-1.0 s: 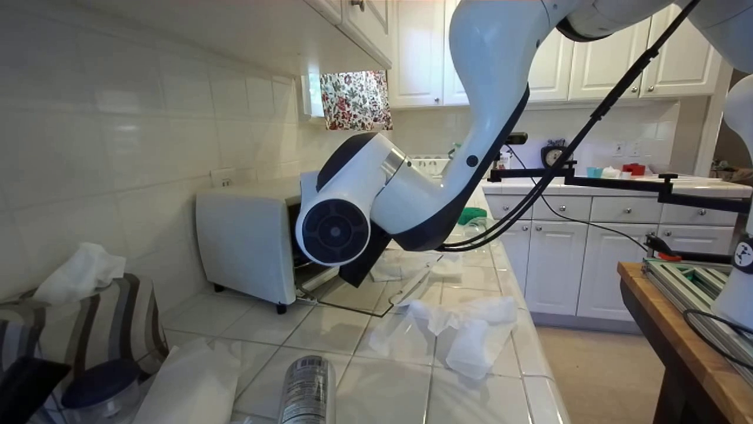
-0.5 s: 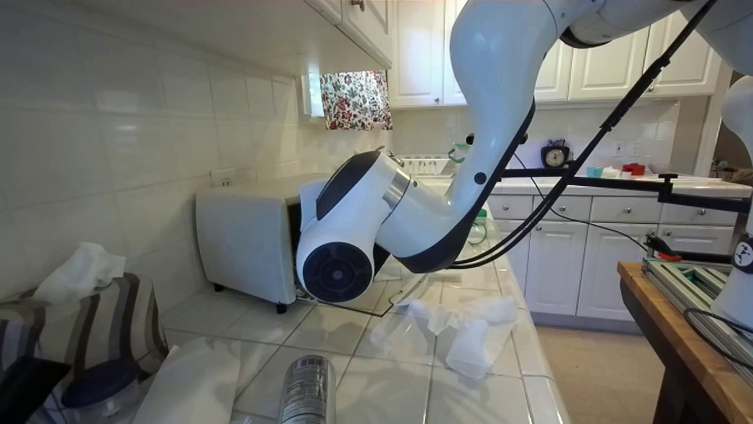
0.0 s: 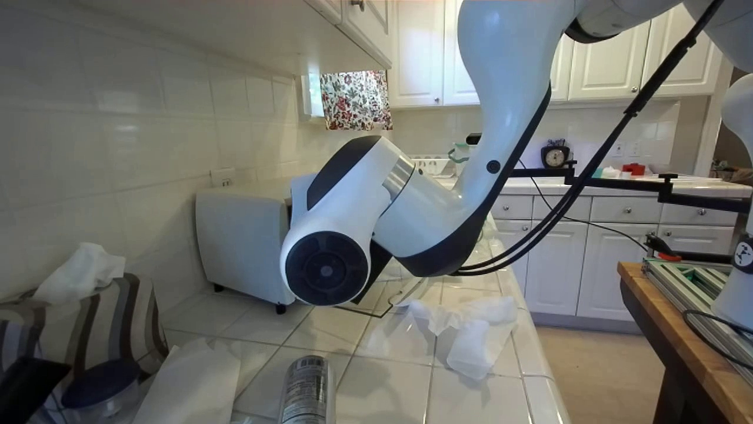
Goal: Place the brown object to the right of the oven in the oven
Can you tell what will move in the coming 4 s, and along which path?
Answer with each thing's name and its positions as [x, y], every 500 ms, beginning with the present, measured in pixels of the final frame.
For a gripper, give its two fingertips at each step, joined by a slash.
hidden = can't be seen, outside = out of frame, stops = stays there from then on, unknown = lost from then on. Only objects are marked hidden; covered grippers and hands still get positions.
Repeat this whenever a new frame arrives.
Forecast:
gripper: [335, 201]/[308, 237] [341, 201]/[313, 240] [349, 197]/[318, 236] [358, 208]/[329, 243] [351, 215]/[320, 249] [353, 234]/[309, 255] [420, 257]/[374, 273] [447, 205]/[405, 217] [437, 214]/[397, 223]

